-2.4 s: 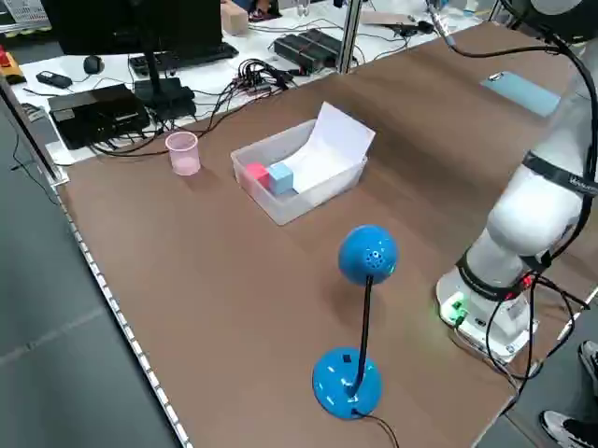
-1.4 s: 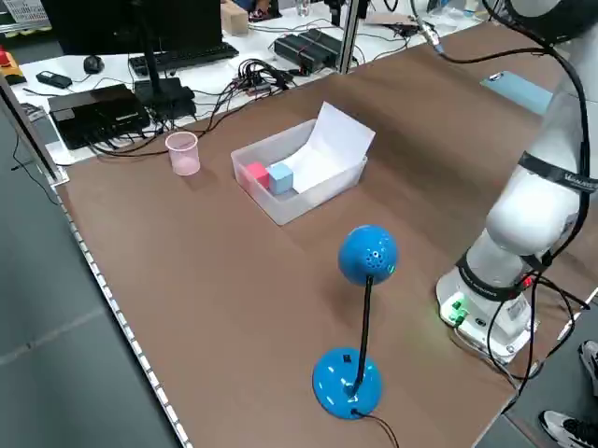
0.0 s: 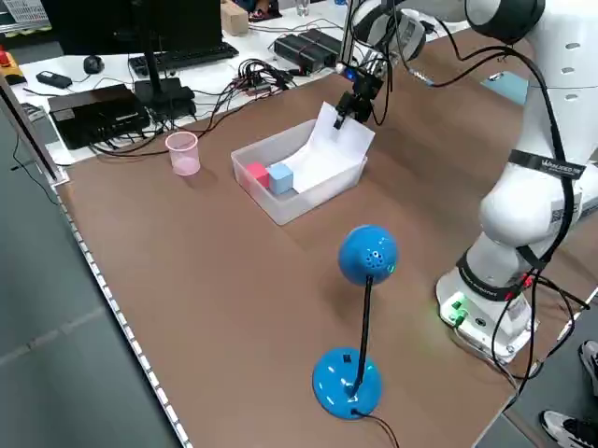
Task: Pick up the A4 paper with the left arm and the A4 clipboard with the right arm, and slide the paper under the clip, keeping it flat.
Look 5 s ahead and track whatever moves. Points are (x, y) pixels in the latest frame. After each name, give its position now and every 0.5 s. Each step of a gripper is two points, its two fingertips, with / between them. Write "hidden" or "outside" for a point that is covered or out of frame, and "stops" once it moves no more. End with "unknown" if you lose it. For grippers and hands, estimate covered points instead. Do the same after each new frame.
white paper sheet: (328, 152) (328, 152) (327, 151) (327, 144) (333, 121) (335, 102) (332, 90) (330, 81) (329, 73) (334, 51) (338, 41)
light blue clipboard: (527, 96) (527, 96) (527, 96) (527, 96) (526, 96) (525, 96) (525, 90) (526, 75) (526, 60) (499, 60) (475, 79)
left gripper: (336, 128)/(359, 121) (336, 133)/(345, 129) (336, 133)/(340, 130) (336, 125)/(339, 123) (335, 95)/(337, 92) (334, 71)/(337, 69) (334, 60)/(337, 57) (334, 52)/(336, 49) (334, 44)/(335, 40) (339, 29)/(340, 25) (342, 20)/(343, 16)
right gripper: outside (487, 67)/(505, 72) (487, 69)/(504, 74) (487, 72)/(503, 78) (489, 75)/(500, 79) (490, 77)/(497, 79) (489, 72)/(493, 74) (483, 61)/(487, 63) (477, 49)/(481, 51) (453, 55)/(457, 57) (429, 75)/(433, 77)

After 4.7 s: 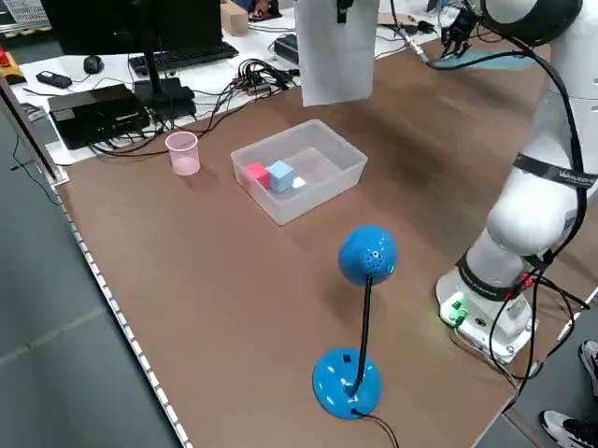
white paper sheet: (336, 43) (339, 40) (340, 39) (341, 39) (343, 40) (349, 41) (367, 44) (386, 55) (405, 80) (414, 92) (418, 93)
light blue clipboard: (489, 60) (465, 92) (449, 119) (441, 130) (436, 132) stops
left gripper: (341, 22)/(342, 19) (343, 18)/(344, 14) (344, 17)/(344, 13) (345, 17)/(346, 14) (347, 18)/(348, 14) (353, 19)/(353, 15) (373, 21)/(373, 17) (393, 31)/(391, 28) (412, 54)/(409, 52) (424, 64)/(421, 62) (430, 65)/(428, 63)
right gripper: (443, 57)/(447, 59) (420, 86)/(424, 88) (406, 108)/(410, 110) (400, 110)/(407, 115) (397, 100)/(409, 111) (401, 84)/(417, 99) (429, 44)/(448, 53) (446, 21)/(467, 25) outside outside outside

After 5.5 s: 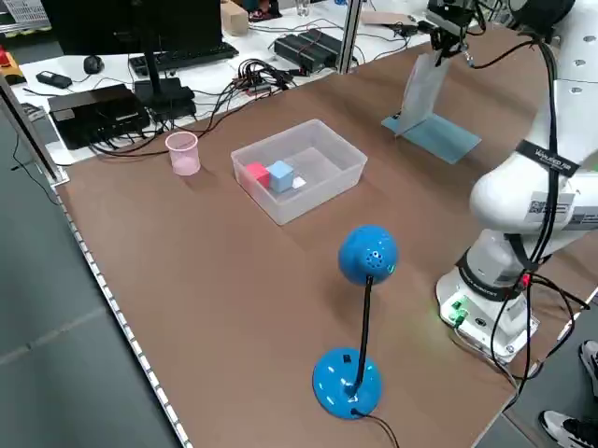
white paper sheet: (422, 95) (423, 95) (424, 95) (425, 95) (430, 102) (435, 109) (435, 117) (433, 123) stops
left gripper: (437, 66)/(435, 64) (441, 69)/(438, 67) (444, 72)/(441, 69) (448, 75)/(445, 72) (455, 87)/(452, 85) (463, 100)/(460, 97) (460, 109)/(457, 106) (455, 115)/(452, 112) (453, 113)/(448, 108) (451, 110)/(445, 105) (449, 104)/(440, 96)

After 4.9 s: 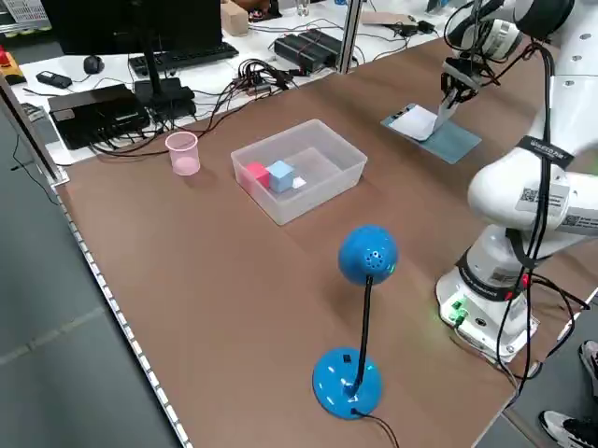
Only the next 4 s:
white paper sheet: (430, 125) (433, 128) (435, 132) stops
left gripper: (449, 108)/(442, 102) (445, 85)/(434, 73) (441, 61)/(426, 44) (437, 37)/(418, 16) (406, 34)/(390, 17) (380, 32)/(364, 21) (356, 30)/(339, 26) (356, 23)/(335, 24) (361, 15)/(337, 20)

